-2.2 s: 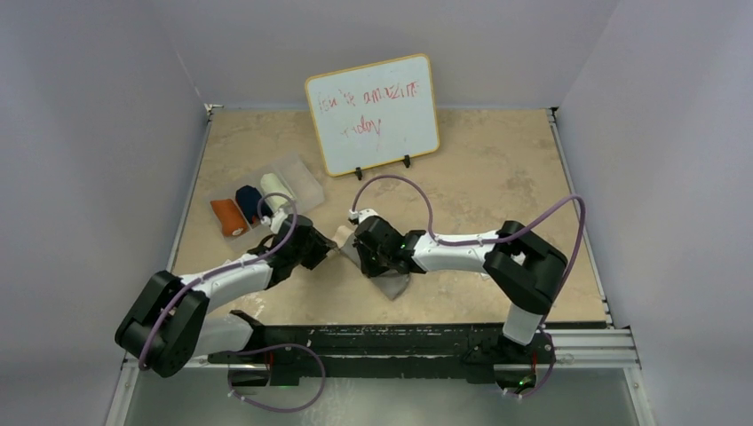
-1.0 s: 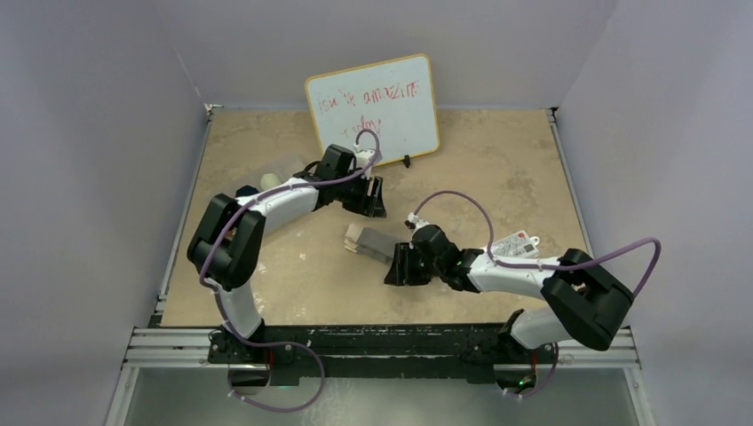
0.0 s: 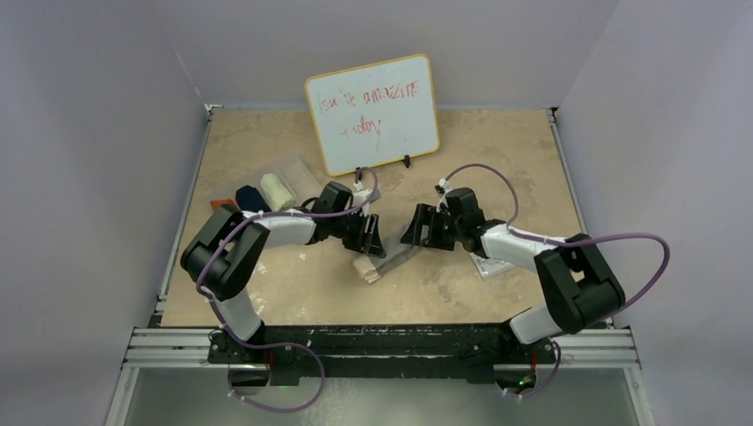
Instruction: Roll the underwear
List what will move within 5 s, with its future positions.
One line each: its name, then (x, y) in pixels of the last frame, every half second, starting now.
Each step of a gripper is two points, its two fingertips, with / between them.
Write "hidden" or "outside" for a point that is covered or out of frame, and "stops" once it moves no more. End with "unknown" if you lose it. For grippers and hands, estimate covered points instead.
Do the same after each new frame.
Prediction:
robot's left gripper: (375, 252)/(385, 254) (373, 272)/(383, 270) (372, 272)/(387, 268) (359, 274)/(376, 269) (359, 275)/(375, 270) (360, 278)/(377, 274) (368, 283)/(377, 281) (372, 282)/(383, 280) (368, 278)/(381, 276) (361, 288)/(369, 286) (368, 289)/(375, 288)
robot's right gripper: (403, 240)/(424, 244) (391, 227)/(410, 228) (398, 229)/(420, 230) (403, 276)/(423, 279) (391, 283)/(407, 287) (391, 284)/(401, 288) (388, 284)/(399, 287) stops

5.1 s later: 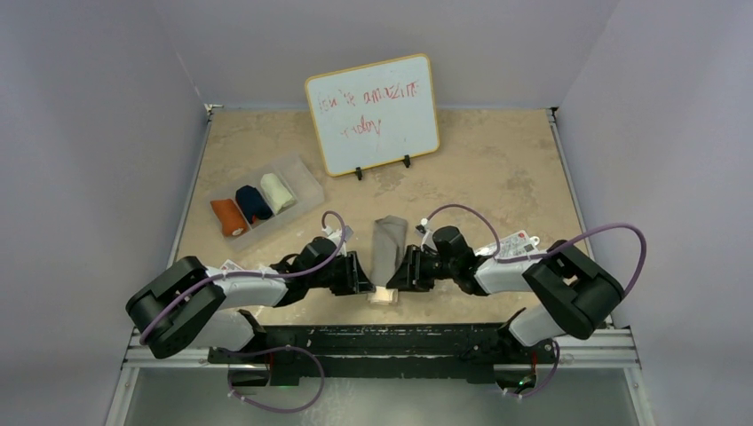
grey underwear with cream waistband: (387, 259) (385, 260) (384, 260) (377, 258) (371, 256) (368, 255) (368, 255) (366, 253) stops
robot's left gripper: (368, 289)/(375, 288) (365, 288)/(378, 287) (375, 288)/(384, 286) (374, 287)/(376, 287) (361, 281)/(363, 280) (359, 280)/(361, 279) (359, 280)/(360, 279) (359, 279)/(360, 278) (350, 282)/(360, 277) (348, 288)/(356, 282) (354, 286)/(356, 285)
robot's right gripper: (387, 287)/(395, 289) (389, 290)/(391, 290) (389, 290)/(391, 291) (385, 287)/(394, 287) (387, 249)/(408, 230) (371, 272)/(381, 246) (364, 309)/(362, 288) (361, 294)/(361, 288) stops

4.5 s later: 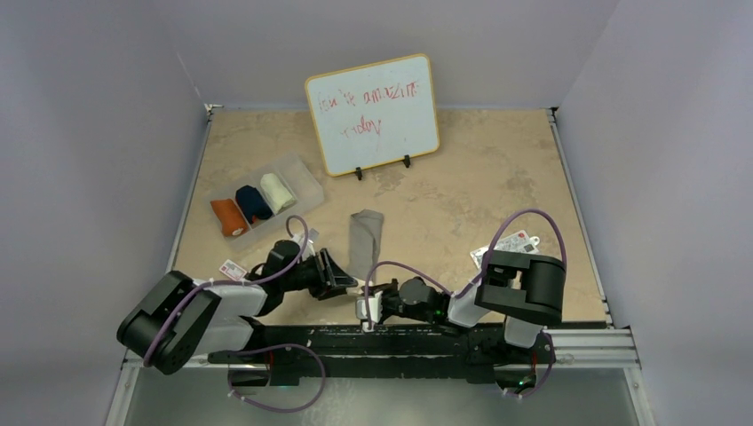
robot's left gripper: (348, 288)/(356, 282) (354, 286)/(356, 285) (353, 286)/(354, 285) (350, 286)/(354, 283) (334, 286)/(346, 278) (331, 286)/(343, 278) (331, 280)/(344, 275) (337, 287)/(349, 285) (348, 284)/(360, 287) (351, 279)/(356, 280) (351, 277)/(356, 277)
robot's right gripper: (360, 290)/(360, 290) (361, 294)/(361, 286) (362, 296)/(361, 287) (360, 291)/(360, 291) (356, 307)/(356, 307) (354, 290)/(354, 290) (359, 286)/(359, 286) (362, 278)/(362, 278) (362, 276)/(362, 276) (362, 274)/(362, 274) (364, 273)/(366, 264)

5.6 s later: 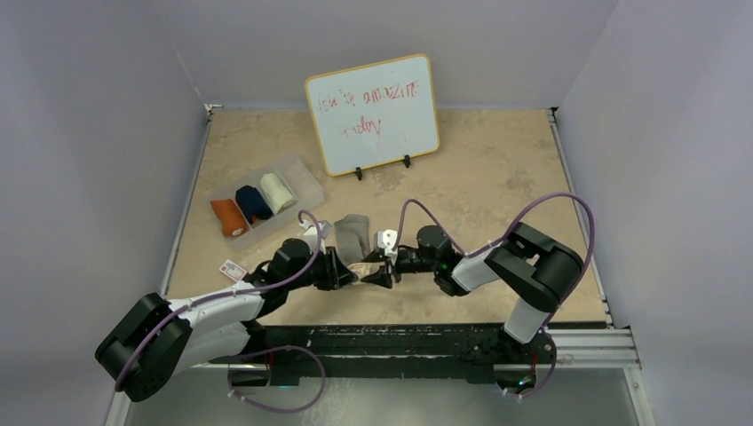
grey underwear with cream waistband: (354, 247) (354, 247) (350, 255) (346, 265) (343, 270) (342, 271) (343, 269) stops
robot's left gripper: (352, 276)/(357, 276) (352, 276)/(356, 276) (343, 272)/(358, 273) (327, 276)/(344, 274) (328, 286)/(345, 283) (336, 299)/(350, 297) (341, 298)/(348, 296) (342, 289)/(347, 288) stops
robot's right gripper: (359, 279)/(360, 263) (360, 281)/(360, 269) (353, 277)/(353, 277) (348, 297)/(348, 297) (355, 294)/(355, 294) (354, 293)/(354, 293) (354, 293)/(354, 293) (359, 284)/(362, 278) (369, 294)/(369, 269) (360, 304)/(356, 287) (357, 290)/(356, 284)

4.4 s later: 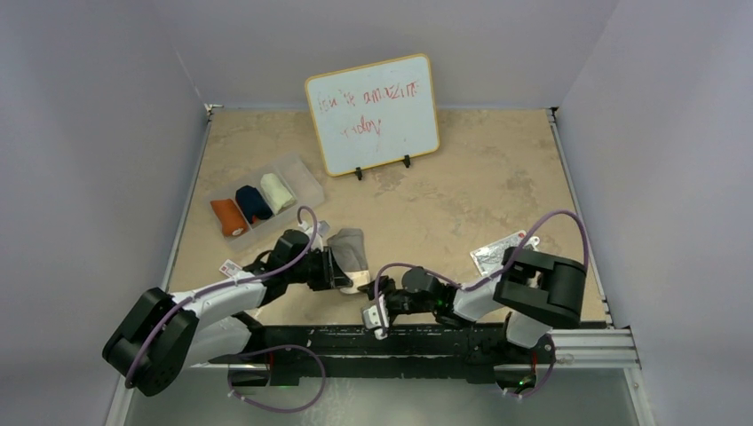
grey underwear with cream waistband: (348, 261) (344, 264) (341, 266) (339, 274) (339, 280) (337, 280) (338, 278) (340, 276) stops
robot's left gripper: (347, 283)/(351, 282) (344, 288)/(349, 287) (336, 289)/(348, 284) (328, 281)/(346, 272) (334, 270)/(350, 263) (307, 275)/(329, 265) (315, 283)/(334, 274) (327, 298)/(342, 289) (330, 299)/(340, 293) (332, 293)/(339, 288) (332, 291)/(338, 287)
robot's right gripper: (361, 306)/(357, 289) (357, 291)/(356, 283) (350, 290)/(349, 286) (347, 305)/(345, 301) (344, 308)/(343, 304) (345, 303)/(345, 300) (347, 299)/(347, 297) (348, 295)/(349, 295) (350, 294)/(350, 294) (348, 287)/(352, 282) (361, 294)/(363, 268)

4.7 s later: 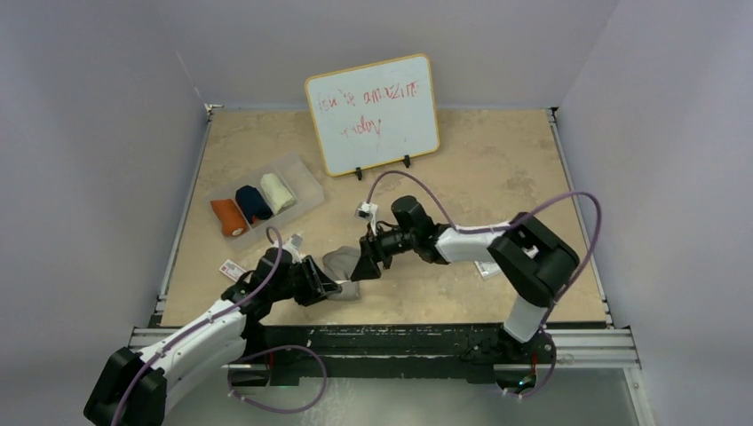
robot's left gripper: (332, 293)/(339, 288) (332, 291)/(338, 287) (331, 291)/(337, 286) (329, 288)/(335, 284) (321, 288)/(335, 278) (316, 288)/(332, 276) (320, 288)/(336, 278) (327, 285)/(335, 279) stops
robot's right gripper: (351, 278)/(356, 266) (352, 300)/(350, 275) (347, 297)/(345, 281) (344, 290)/(343, 282) (339, 286)/(339, 286) (341, 286)/(341, 286) (344, 283)/(344, 283) (345, 283)/(345, 280) (356, 279)/(359, 260) (344, 294)/(342, 275) (346, 282)/(346, 281)

